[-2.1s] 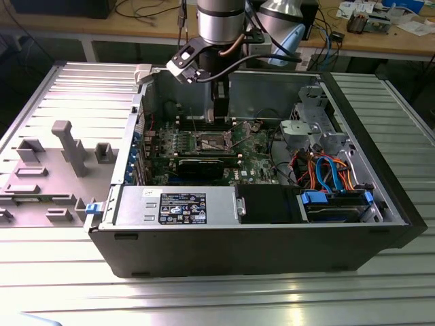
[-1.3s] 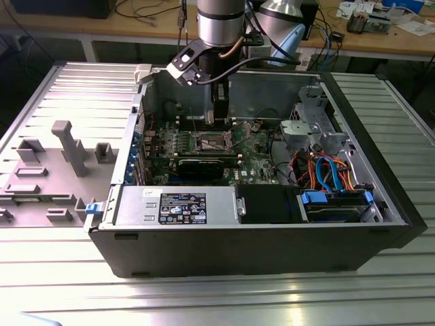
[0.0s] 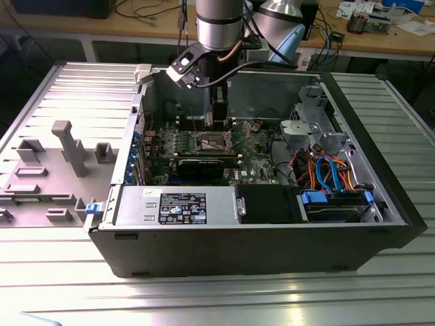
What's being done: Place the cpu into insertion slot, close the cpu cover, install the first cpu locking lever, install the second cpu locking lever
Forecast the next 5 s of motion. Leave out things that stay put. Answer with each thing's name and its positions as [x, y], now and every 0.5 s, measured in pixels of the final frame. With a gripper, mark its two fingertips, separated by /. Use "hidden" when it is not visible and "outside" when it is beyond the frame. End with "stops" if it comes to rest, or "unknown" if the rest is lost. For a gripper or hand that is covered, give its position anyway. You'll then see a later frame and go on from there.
silver square CPU: [217, 122] [216, 124] [215, 125] [215, 127] [214, 129] [214, 131] [213, 133] stops
gripper: [218, 127]/[216, 114] [217, 129]/[216, 116] [217, 130]/[216, 117] [217, 132]/[216, 119] [216, 134]/[215, 121] [215, 136]/[214, 123] [214, 138]/[213, 126] stops

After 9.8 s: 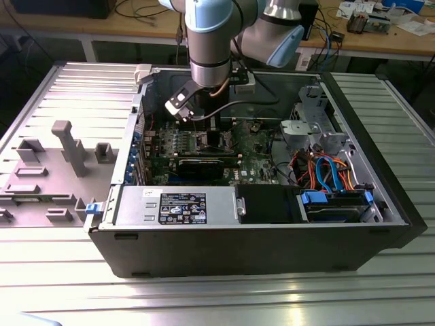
gripper: [213, 149]/[213, 136] [213, 150]/[212, 135] [213, 150]/[212, 135] [213, 148]/[212, 134] [214, 147]/[213, 132] [214, 145]/[213, 131] [214, 142]/[213, 136] [213, 139]/[213, 139] stops

